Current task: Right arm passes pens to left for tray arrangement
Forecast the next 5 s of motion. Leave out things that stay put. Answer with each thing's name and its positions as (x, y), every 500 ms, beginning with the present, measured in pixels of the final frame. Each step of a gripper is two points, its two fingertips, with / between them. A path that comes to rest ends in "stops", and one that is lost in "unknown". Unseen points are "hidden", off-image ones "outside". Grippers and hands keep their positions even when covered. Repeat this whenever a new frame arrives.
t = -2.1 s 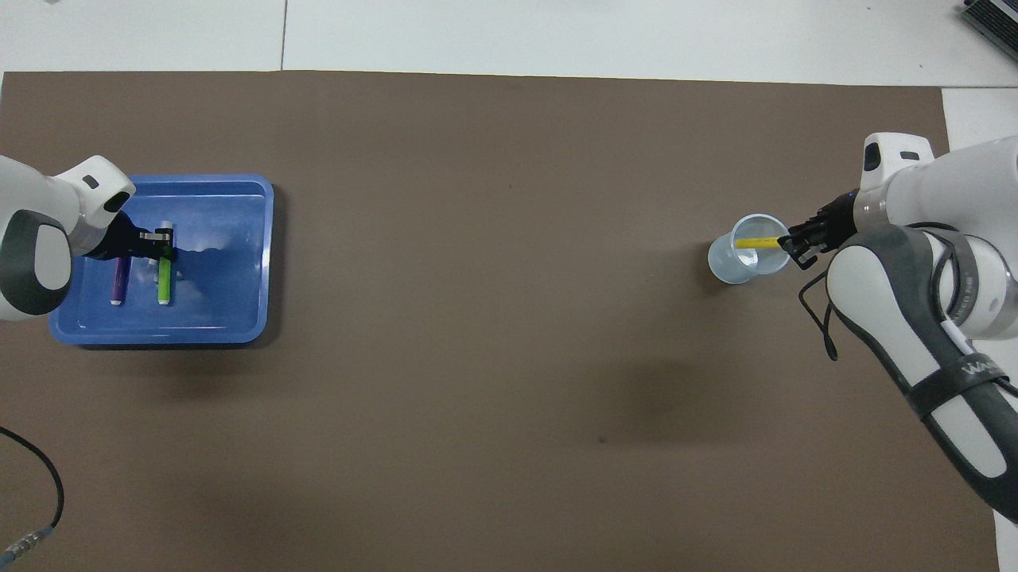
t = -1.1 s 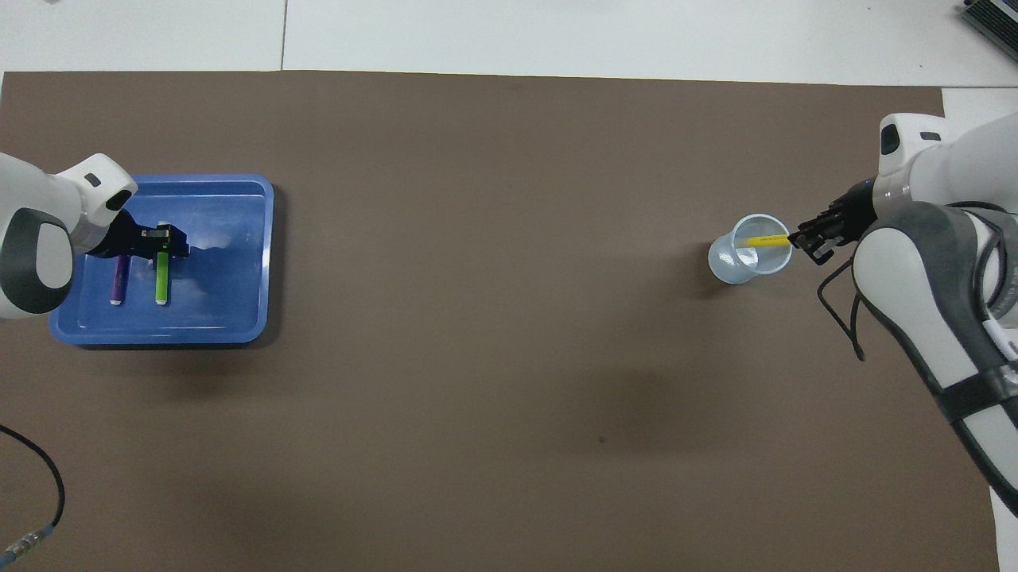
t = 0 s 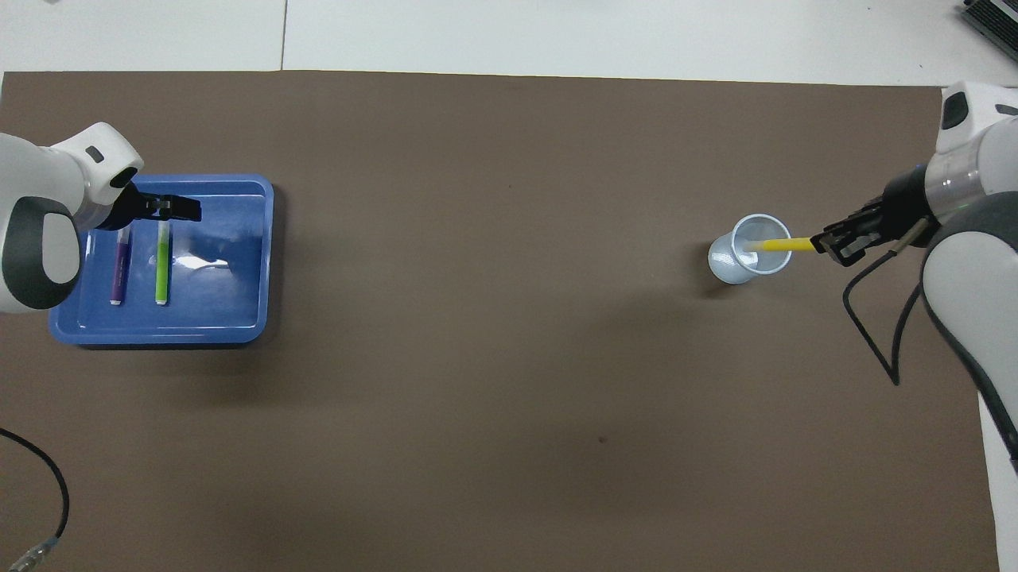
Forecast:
yellow pen: (789, 245) (747, 249) (682, 254) (645, 250) (569, 230) (506, 220) (447, 222) (432, 228) stops
robot's left gripper: (194, 212)/(137, 211) (195, 211)/(138, 202) (201, 220)/(141, 224) (242, 234)/(195, 266) (270, 238)/(232, 291) (293, 221)/(270, 284) (340, 208)/(320, 275) (366, 200)/(348, 267) (399, 192)/(383, 257) (424, 196)/(409, 255) (438, 210)/(426, 255)
robot's right gripper: (829, 235)/(819, 244) (785, 244)/(773, 248) (722, 253)/(710, 252) (676, 251)/(664, 246) (606, 238)/(595, 229) (527, 231)/(517, 219) (470, 236)/(460, 224) (456, 244)/(446, 233) stops

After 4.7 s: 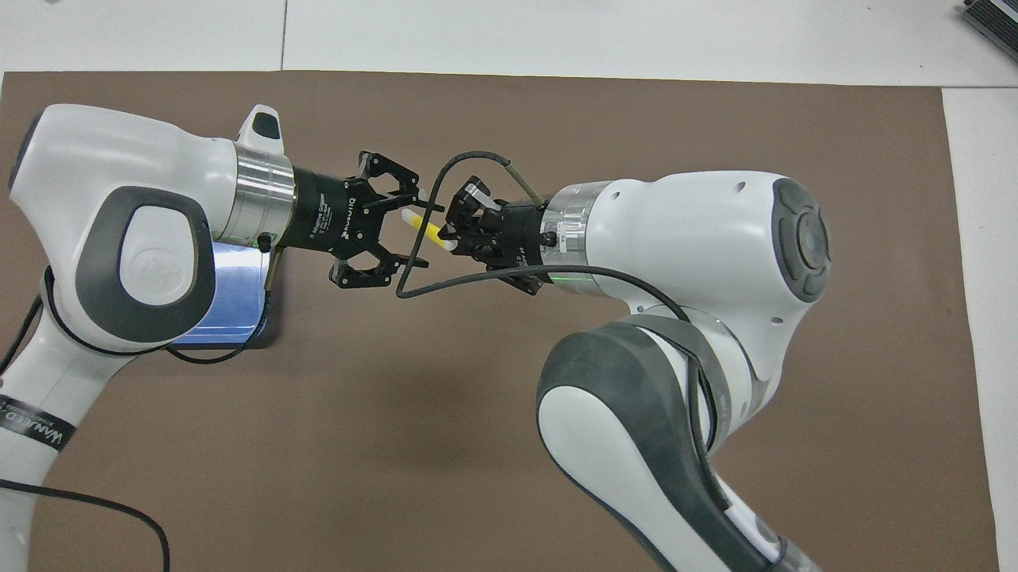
yellow pen: (428, 230) (426, 231) (419, 233) (396, 246) (349, 263) (278, 260) (227, 250) (223, 241) (218, 243) (218, 253) (221, 257)
robot's left gripper: (436, 207)/(422, 258) (435, 222)/(430, 241) (433, 223)/(429, 237) (409, 234)/(404, 247) (365, 258)/(357, 266) (294, 258)/(282, 259) (220, 249)/(209, 250) (231, 238)/(220, 238) (219, 242)/(208, 242) (226, 255)/(216, 255) (227, 257)/(217, 257)
robot's right gripper: (455, 244)/(445, 232) (455, 244)/(445, 232) (463, 246)/(446, 225) (532, 255)/(484, 196) (652, 262)/(592, 230) (753, 265)/(686, 257) (846, 250)/(773, 245) (923, 246)/(843, 248) stops

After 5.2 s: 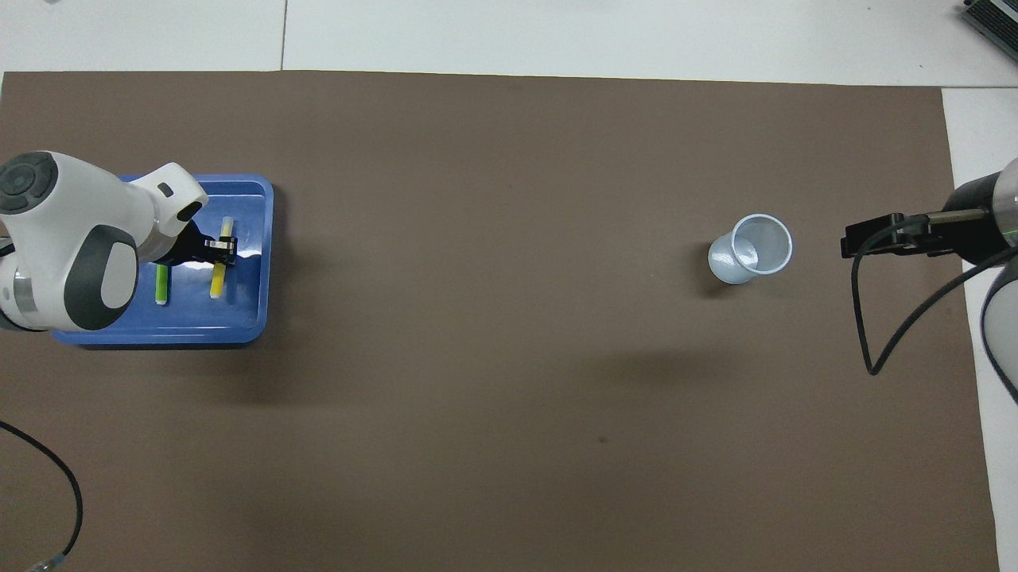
robot's left gripper: (229, 258)/(219, 258) (230, 256)/(220, 256) (237, 255)/(215, 255) (241, 255)/(207, 255) (236, 251)/(184, 251) (219, 228)/(163, 227) (200, 212)/(134, 209) (206, 212)/(134, 203) (203, 217)/(117, 201) stops

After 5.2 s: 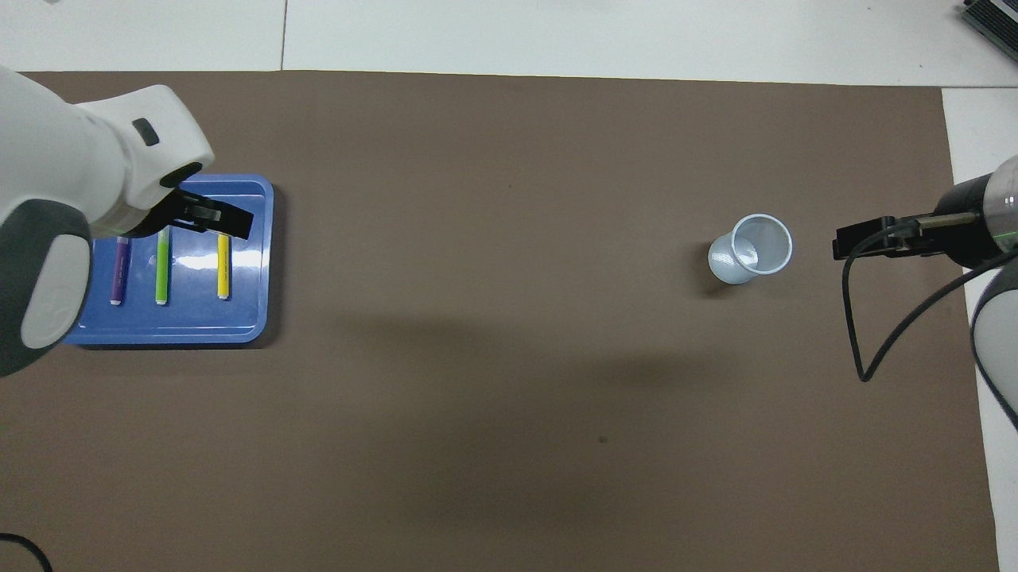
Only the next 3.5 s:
robot's left gripper: (230, 223)/(147, 204) (254, 227)/(169, 204) (259, 229)/(175, 205) (247, 227)/(162, 204) (228, 221)/(141, 201) (203, 217)/(115, 200) (203, 213)/(122, 210) (200, 217)/(120, 215)

